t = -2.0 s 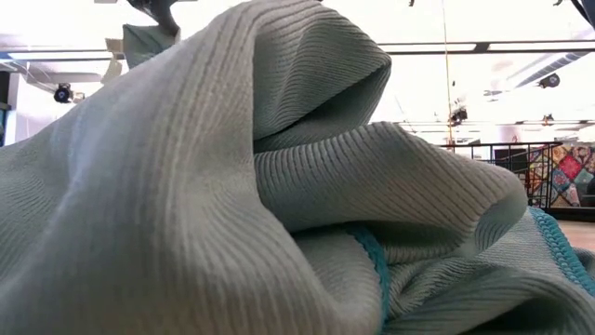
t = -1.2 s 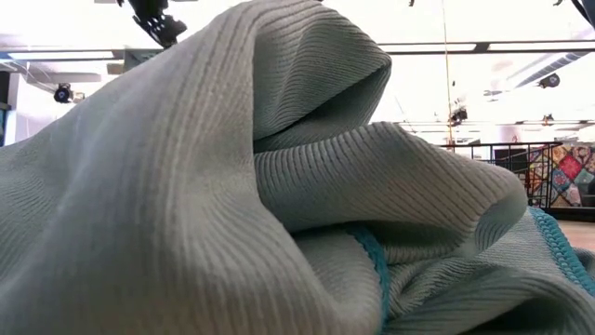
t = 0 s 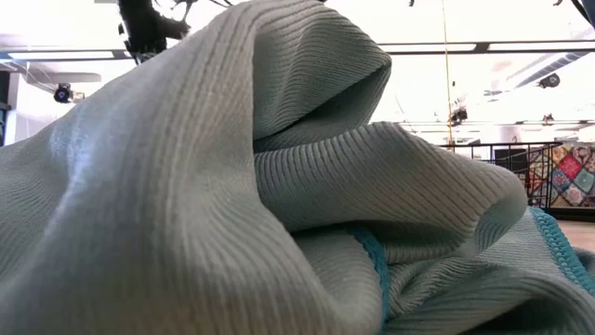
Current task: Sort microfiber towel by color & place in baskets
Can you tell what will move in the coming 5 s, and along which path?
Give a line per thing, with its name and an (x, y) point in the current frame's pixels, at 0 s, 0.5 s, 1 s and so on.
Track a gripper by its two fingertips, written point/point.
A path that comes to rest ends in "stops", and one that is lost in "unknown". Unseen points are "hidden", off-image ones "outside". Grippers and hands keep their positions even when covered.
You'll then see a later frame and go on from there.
robot's left gripper: (156, 79)/(160, 86) (163, 25)/(169, 20) (172, 5)/outside (182, 24)/(184, 11) (186, 11)/outside stops
robot's right gripper: (296, 1)/(305, 7) (296, 2)/(305, 7) (315, 13)/(323, 16) (335, 53)/(342, 53) (305, 104)/(316, 105) (294, 95)/(307, 99) (260, 85)/(273, 97) (264, 120)/(278, 131) (287, 136)/(298, 142) (281, 116)/(293, 124) (300, 101)/(310, 107)

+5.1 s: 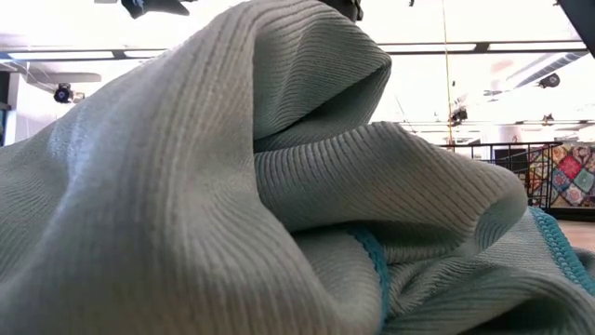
robot's left gripper: (187, 11)/outside (192, 12)/outside (201, 22)/(203, 11) (200, 19)/(202, 8) (200, 19)/(202, 8) (200, 19)/(202, 8) (200, 19)/(202, 8) (199, 18)/(201, 7) (197, 15)/(198, 4) stops
robot's right gripper: (305, 108)/(314, 113) (303, 124)/(312, 129) (292, 125)/(302, 130) (297, 144)/(308, 149) (292, 155)/(301, 159) (292, 155)/(294, 156) (291, 154)/(293, 155) (266, 105)/(268, 106) (282, 60)/(283, 61) (316, 33)/(317, 33) (339, 17)/(340, 18)

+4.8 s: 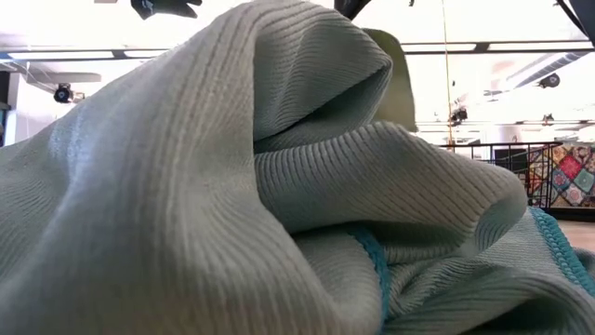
light green microfiber towel: (367, 100) (372, 99) (379, 105) (402, 86) (424, 80) (445, 100) (468, 125) (491, 150) (509, 169) stops
robot's left gripper: (195, 13)/(196, 2) (195, 13)/(196, 2) (195, 13)/(196, 1) (200, 4)/outside outside outside outside outside outside outside outside
robot's right gripper: (336, 23)/(337, 23) (346, 17)/(346, 17) (356, 27)/(357, 27) (383, 5)/(383, 5) outside (432, 22)/(432, 22) (452, 38)/(456, 36) (445, 53)/(452, 52) (398, 81)/(404, 82) (358, 111)/(365, 114) (329, 129)/(337, 132)

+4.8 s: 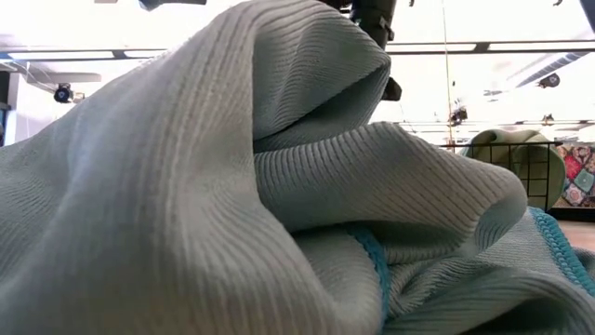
robot's right gripper: (339, 123)/(347, 126) (321, 141)/(329, 143) (320, 144)/(328, 146) (312, 159)/(321, 161) (303, 195)/(313, 196) (289, 202)/(295, 204) (292, 203)/(292, 203) (290, 203)/(293, 203) (278, 183)/(292, 188) (251, 154)/(267, 163) (274, 183)/(289, 190)

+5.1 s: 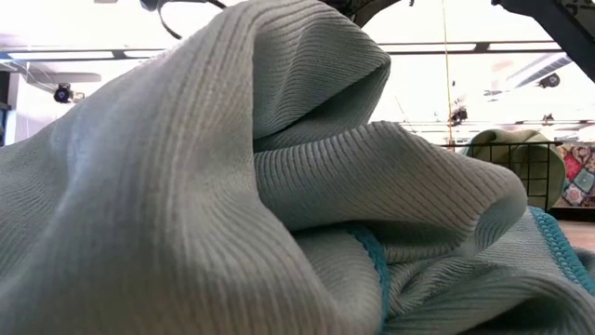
light green microfiber towel: hidden hidden hidden hidden hidden hidden hidden (403, 119) (425, 123) (437, 141) (448, 162)
robot's right gripper: (273, 184)/(289, 192) (282, 231)/(297, 235) (279, 228)/(288, 231) (275, 209)/(277, 210) (263, 125)/(264, 126) (280, 49)/(281, 50) (356, 57)/(357, 57) (411, 70)/(412, 70) (423, 77)/(424, 77) (422, 80)/(426, 77) (418, 84)/(427, 81)

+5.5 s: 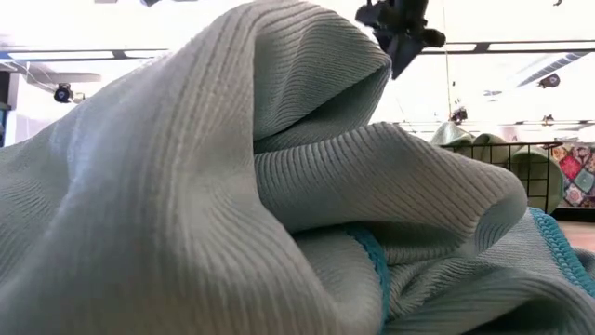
robot's right gripper: (381, 64)/(389, 66) (368, 5)/(375, 12) outside outside outside outside outside outside outside outside outside

